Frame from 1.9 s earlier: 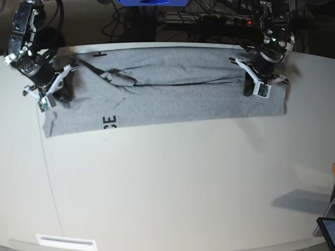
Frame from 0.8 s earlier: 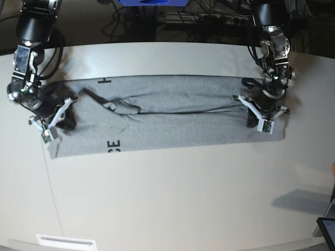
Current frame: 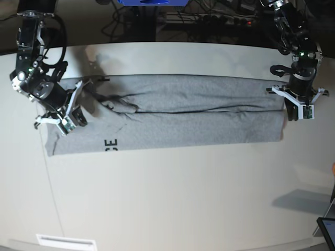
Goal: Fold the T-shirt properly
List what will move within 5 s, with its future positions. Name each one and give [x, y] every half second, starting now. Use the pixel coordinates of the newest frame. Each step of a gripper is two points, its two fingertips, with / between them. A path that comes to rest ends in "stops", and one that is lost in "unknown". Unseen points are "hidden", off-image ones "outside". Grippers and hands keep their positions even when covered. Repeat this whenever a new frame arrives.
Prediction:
robot's left gripper: [291, 115]/[288, 115] [299, 102]/[289, 102] [321, 102]/[308, 104] [326, 102]/[303, 108] [318, 110]/[297, 113] [305, 105]/[286, 111] [311, 117]/[292, 122] [295, 117]/[278, 122] [289, 113]/[274, 120] [280, 117]/[265, 122] [274, 119]/[259, 124]
robot's right gripper: [81, 125]/[81, 125] [95, 115]/[95, 115] stops

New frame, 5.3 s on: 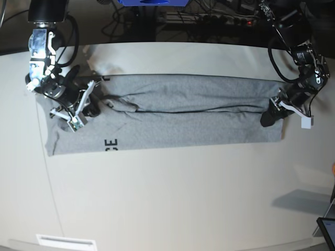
grey printed T-shirt: [162, 112] [161, 111] [156, 112] [146, 112] [138, 112] [134, 112] [131, 112] [129, 112] stops
robot's left gripper: [270, 118]/[261, 121] [265, 114]/[264, 115] [260, 124]/[258, 124] [227, 124]/[226, 123] [204, 123]/[203, 122] [183, 126]/[181, 125] [167, 124]/[165, 123] [164, 118]/[162, 117] [134, 123]/[126, 113] [161, 133]/[152, 122] [184, 134]/[184, 134]

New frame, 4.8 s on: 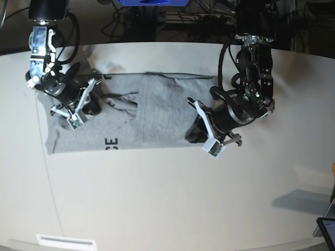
grey printed T-shirt: [127, 112] [127, 112] [126, 112] [126, 112] [126, 112] [130, 112] [143, 111] [159, 110] stops
robot's left gripper: [187, 134]/[183, 131] [183, 130]/[183, 130] [192, 129]/[192, 129] [193, 115]/[193, 115] [197, 107]/[197, 107] [203, 115]/[203, 115] [217, 109]/[217, 109] [240, 120]/[240, 119] [271, 104]/[271, 104] [267, 101]/[267, 101] [251, 110]/[251, 110]
robot's right gripper: [96, 111]/[96, 111] [96, 111]/[96, 111] [96, 110]/[96, 111] [96, 110]/[96, 110] [96, 110]/[96, 110] [96, 110]/[95, 110] [60, 127]/[57, 128] [61, 120]/[34, 123] [72, 112]/[52, 110] [75, 111]/[55, 108] [84, 110]/[65, 108]

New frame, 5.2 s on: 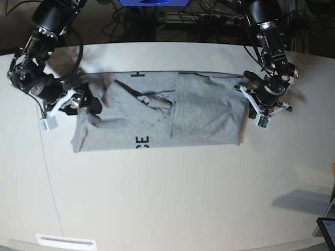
grey printed T-shirt: [160, 110] [160, 110] [157, 110] [152, 109] [152, 109] [148, 111] stops
robot's left gripper: [248, 111]/[248, 111] [242, 112]/[242, 112] [236, 113]/[236, 113] [225, 114]/[225, 114] [229, 113]/[228, 113] [228, 113]/[228, 113] [216, 118]/[216, 118] [199, 117]/[199, 117] [187, 118]/[187, 118] [180, 119]/[180, 118] [217, 117]/[216, 117]
robot's right gripper: [97, 111]/[77, 111] [101, 114]/[83, 113] [101, 114]/[85, 113] [101, 114]/[86, 113] [94, 112]/[92, 112] [82, 118]/[80, 118] [76, 126]/[75, 127] [95, 126]/[94, 127] [125, 123]/[123, 124] [131, 117]/[130, 118] [151, 120]/[149, 121]

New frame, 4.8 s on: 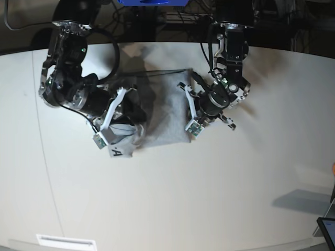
grey printed T-shirt: [147, 110] [149, 109] [149, 109] [149, 110] [152, 109] [158, 108] [160, 108] stops
robot's left gripper: [191, 116]/[191, 116] [249, 98]/[249, 98] [266, 89]/[266, 89] [266, 90]/[266, 90] [260, 89]/[260, 89] [259, 89]/[259, 89] [258, 94]/[258, 94] [262, 94]/[262, 94] [274, 83]/[274, 83] stops
robot's right gripper: [141, 119]/[140, 120] [152, 122]/[150, 122] [149, 110]/[147, 110] [153, 106]/[151, 106] [176, 108]/[174, 109] [179, 107]/[177, 108] [194, 105]/[180, 115] [154, 145]/[136, 150] [135, 121]/[134, 121] [135, 119]/[135, 119] [158, 113]/[158, 113]

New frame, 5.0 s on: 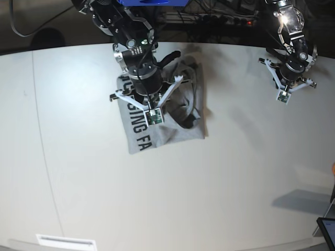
robot's right gripper: [158, 113]/[158, 113] [174, 115]/[174, 115] [189, 117]/[188, 117] [195, 120]/[194, 120] [203, 133]/[202, 133] [176, 134]/[176, 134] [151, 136]/[150, 136] [171, 121]/[171, 121] [183, 125]/[182, 125] [193, 121]/[193, 121] [217, 116]/[216, 116]

